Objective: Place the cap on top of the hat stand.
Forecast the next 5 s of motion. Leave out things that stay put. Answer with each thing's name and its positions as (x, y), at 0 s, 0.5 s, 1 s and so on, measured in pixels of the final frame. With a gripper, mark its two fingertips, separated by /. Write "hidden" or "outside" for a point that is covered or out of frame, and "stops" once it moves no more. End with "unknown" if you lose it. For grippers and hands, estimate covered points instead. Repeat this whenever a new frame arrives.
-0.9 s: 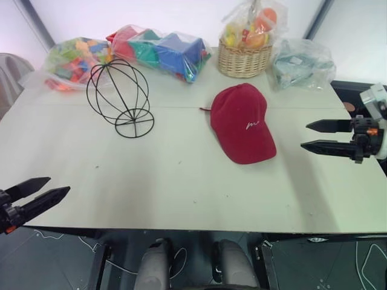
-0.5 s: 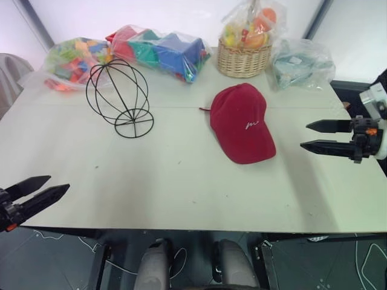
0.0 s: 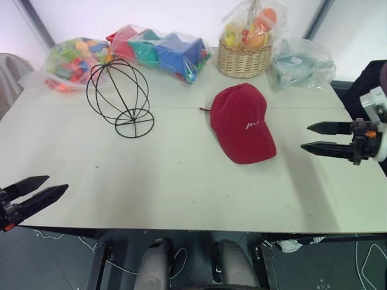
red baseball cap: (241, 123) (241, 123) (241, 123) (241, 123) (240, 121) (237, 121) (226, 123) (223, 120) (209, 38) (163, 25) (111, 33)
left gripper: (50, 176)/(68, 185) (75, 148)/(90, 165) (101, 120)/(112, 145) (111, 119)/(120, 140) (105, 134)/(115, 155) (101, 133)/(112, 153) (100, 133)/(111, 154) (97, 135)/(109, 155) (48, 117)/(66, 137) (25, 113)/(46, 132) (12, 113)/(34, 131)
right gripper: (307, 127)/(301, 146) (308, 120)/(298, 143) (310, 112)/(295, 141) (287, 130)/(287, 156) (273, 142)/(273, 161) (265, 143)/(260, 161) (249, 143)/(246, 158) (243, 145)/(244, 151) (226, 72)/(225, 79) (180, 57)/(180, 65) (128, 62)/(130, 70)

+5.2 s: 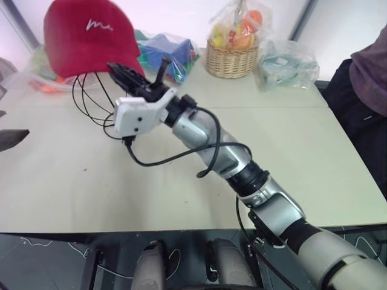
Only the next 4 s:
red baseball cap: (91, 36) (97, 79) (99, 87) (98, 93) (98, 97) (103, 100) (108, 102) (114, 103) (115, 103)
left gripper: (7, 113)/(30, 131) (3, 111)/(27, 127) (5, 108)/(29, 126) (9, 107)/(33, 125) (12, 108)/(36, 125) (12, 110)/(35, 127) (12, 113)/(35, 128) (10, 118)/(32, 132) (0, 127)/(22, 142)
right gripper: (108, 63)/(109, 72) (103, 109)/(106, 115) (104, 120)/(107, 126) (102, 128)/(105, 135) (103, 133)/(105, 141) (112, 131)/(112, 148) (121, 129)/(120, 155) (155, 128)/(150, 158) (253, 124)/(245, 145)

